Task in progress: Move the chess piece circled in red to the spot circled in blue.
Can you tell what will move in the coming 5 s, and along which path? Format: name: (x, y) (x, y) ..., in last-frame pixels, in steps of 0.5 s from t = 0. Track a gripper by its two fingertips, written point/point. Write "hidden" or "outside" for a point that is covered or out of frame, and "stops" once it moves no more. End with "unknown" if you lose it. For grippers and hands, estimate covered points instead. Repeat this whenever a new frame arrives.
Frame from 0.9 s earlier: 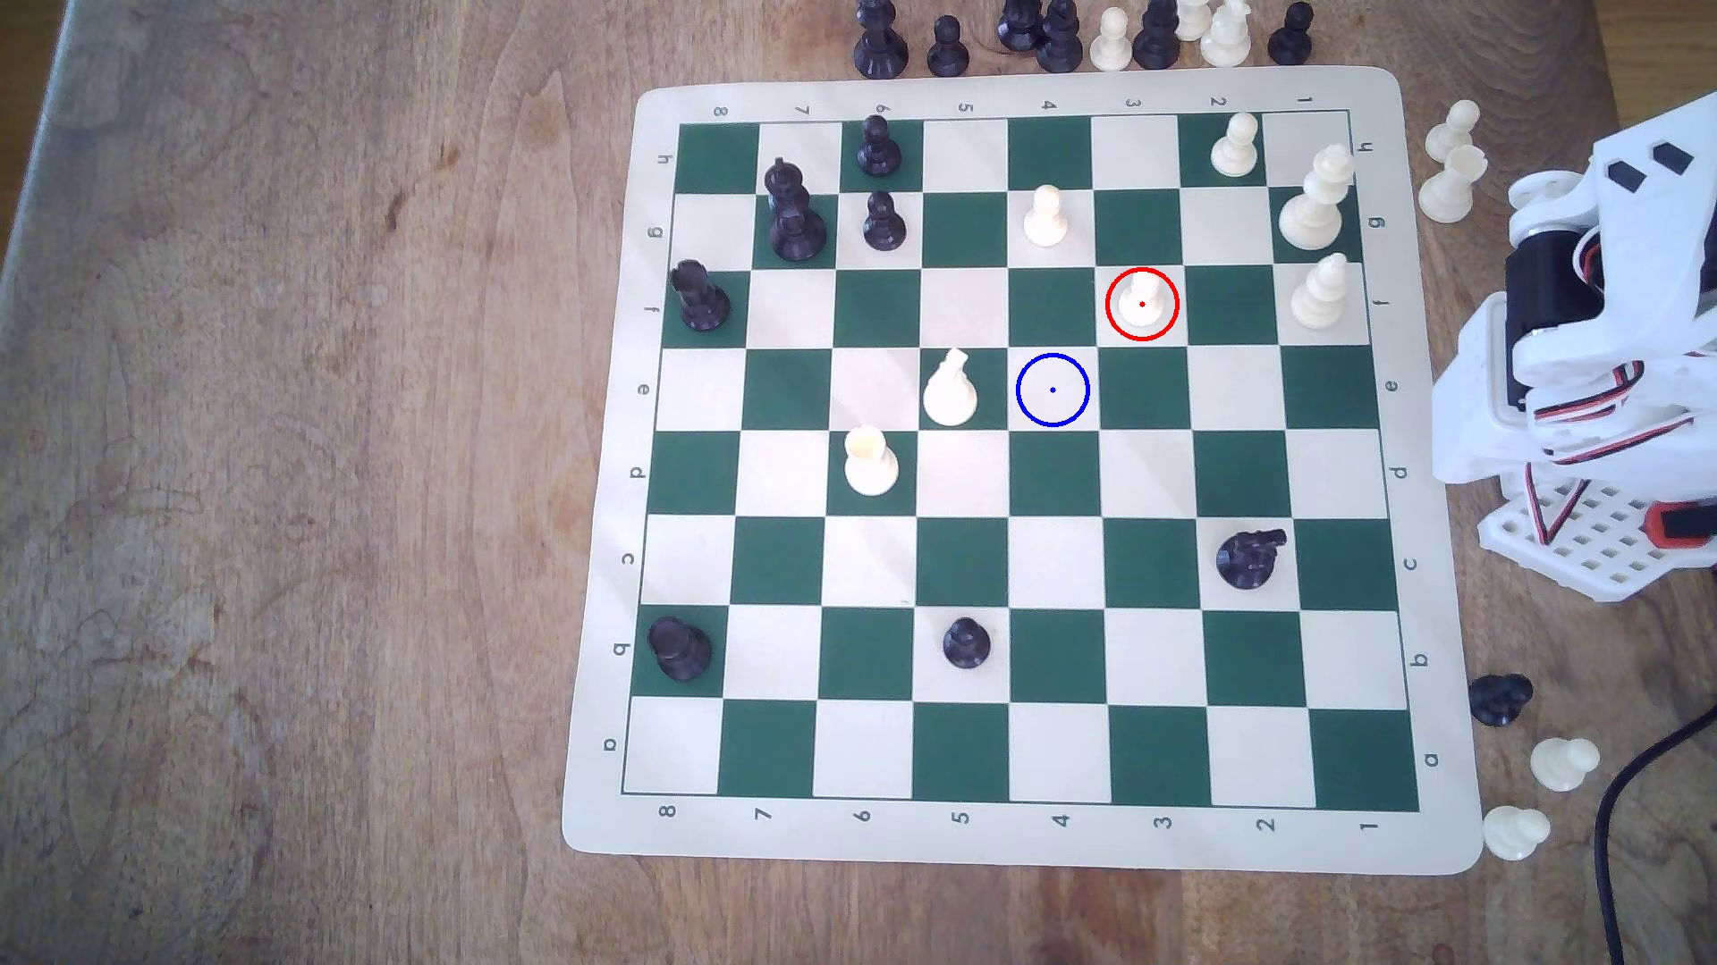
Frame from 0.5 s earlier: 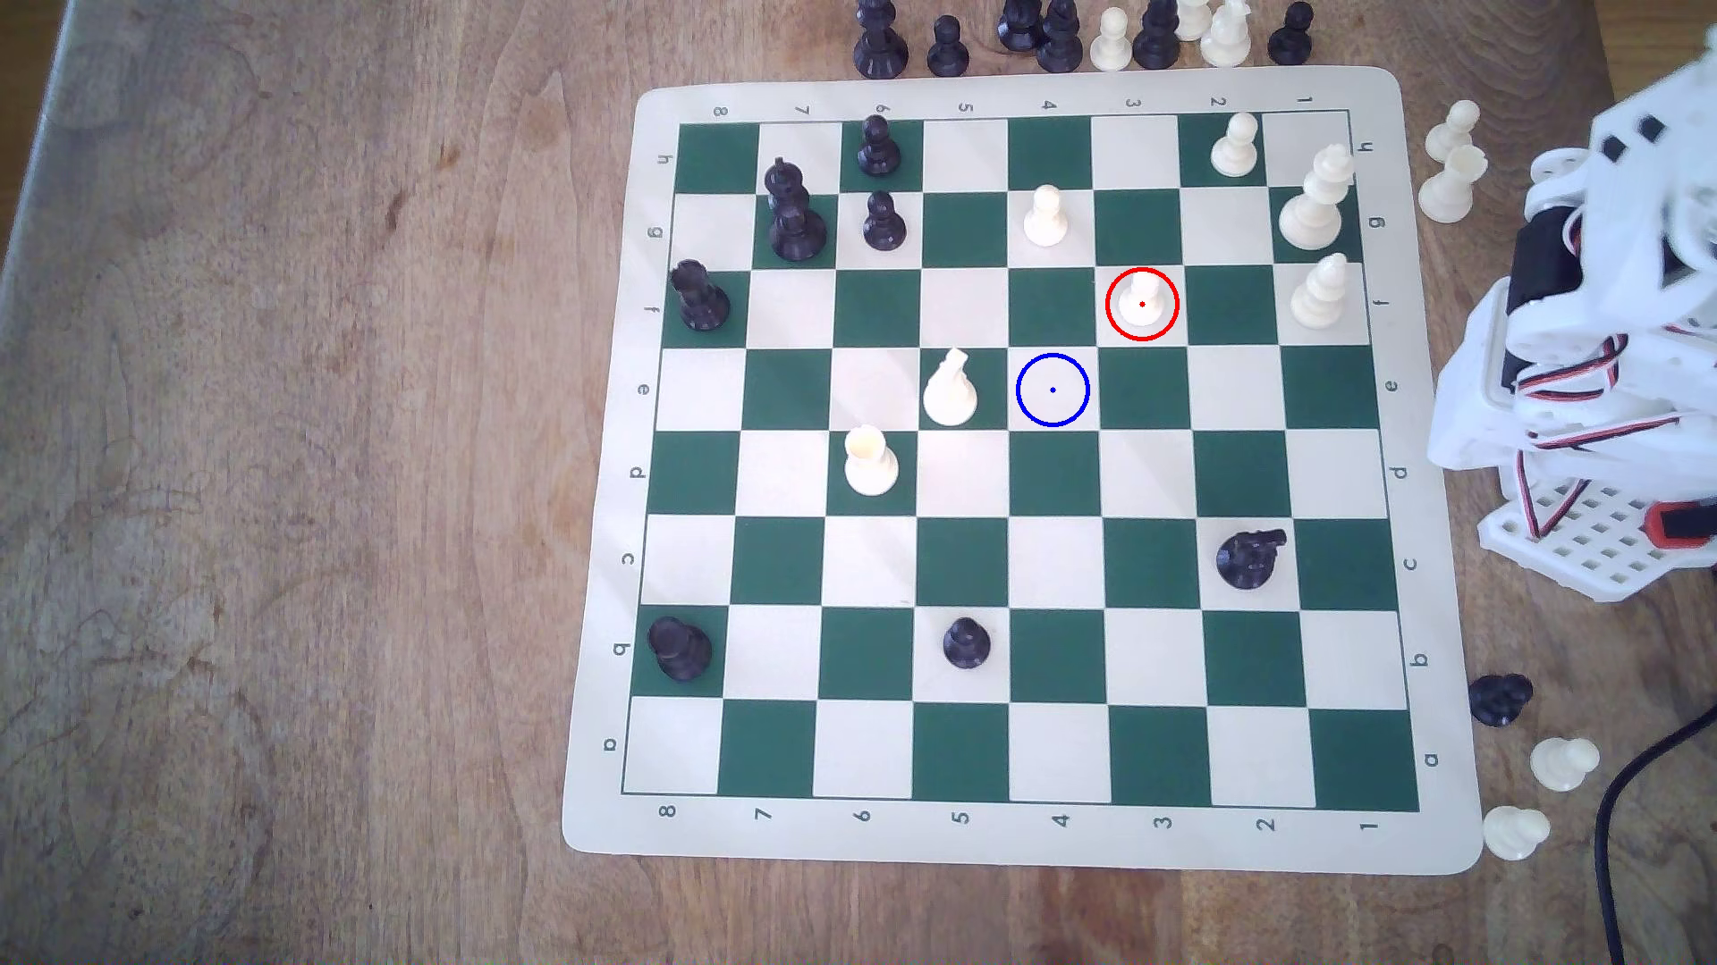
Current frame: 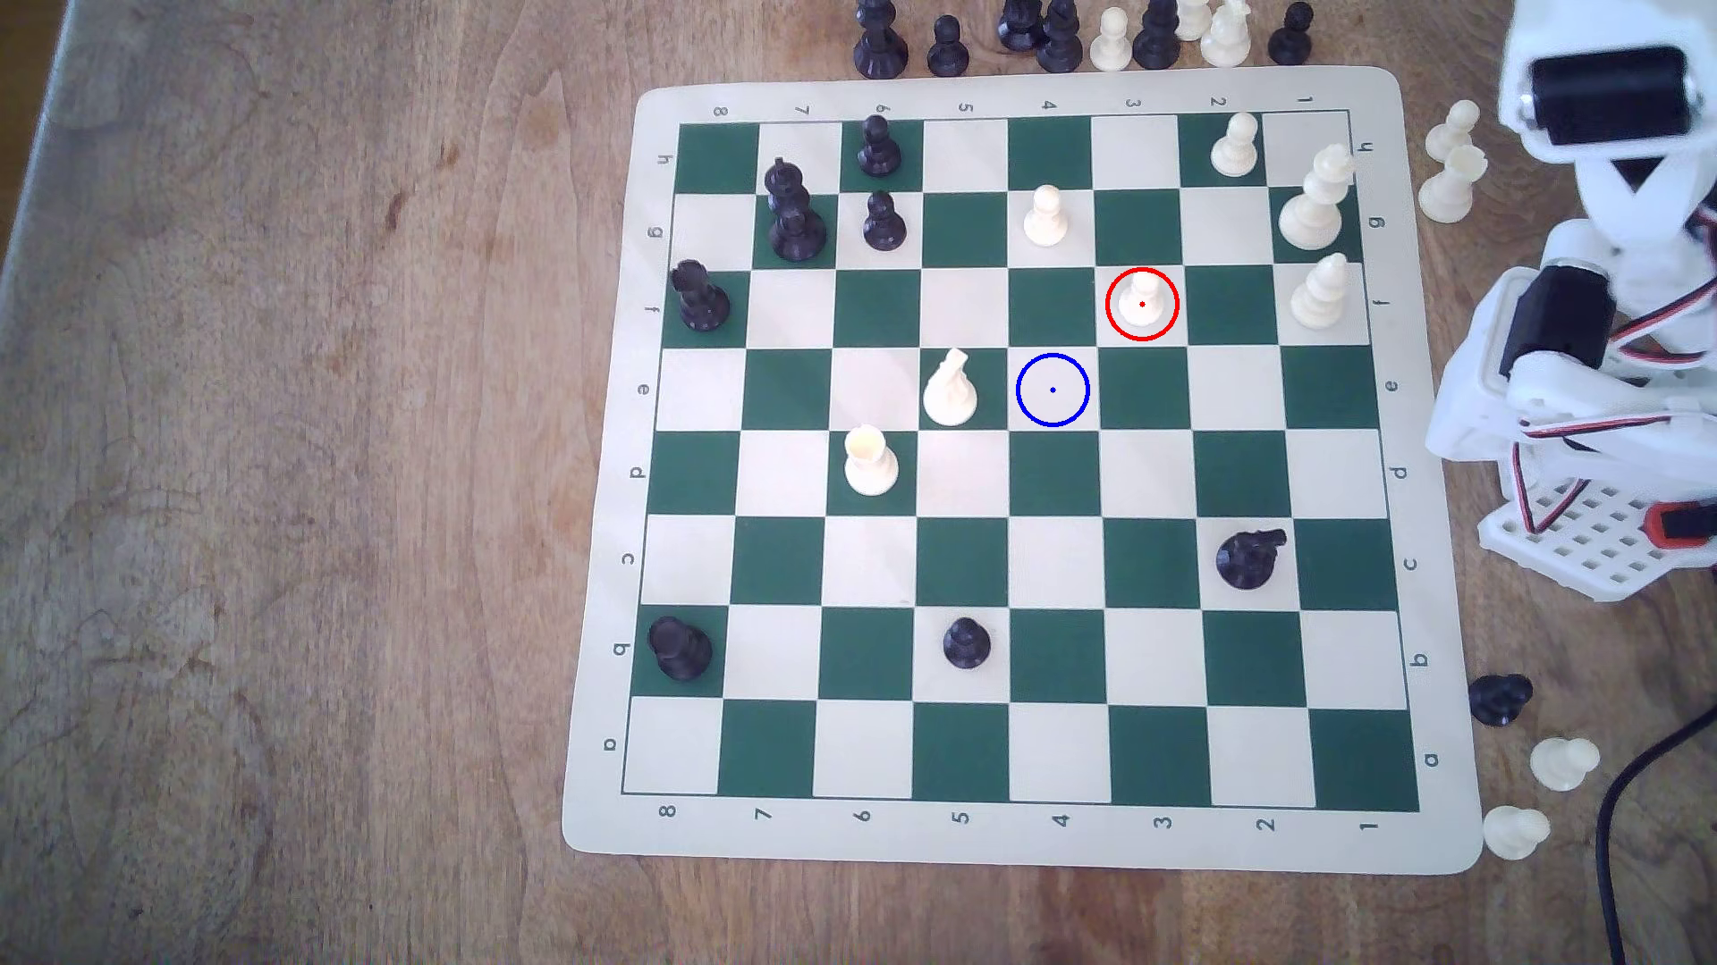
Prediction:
white pawn: (1140, 300) (1140, 300) (1140, 300) (1140, 300) (1140, 300) (1140, 300) (1140, 300) (1140, 300) (1137, 299) (1111, 309) (1056, 377)
gripper: outside (1181, 142)/(1181, 142) (1209, 273)/(1227, 242) (1184, 269)/(1208, 227) (1141, 280)/(1158, 245) (1121, 303)/(1136, 271) (1113, 303)/(1125, 274) (1115, 308)/(1125, 283) (1129, 316)/(1134, 303) (1088, 344)/(1091, 329) (1037, 393)/(1038, 379)

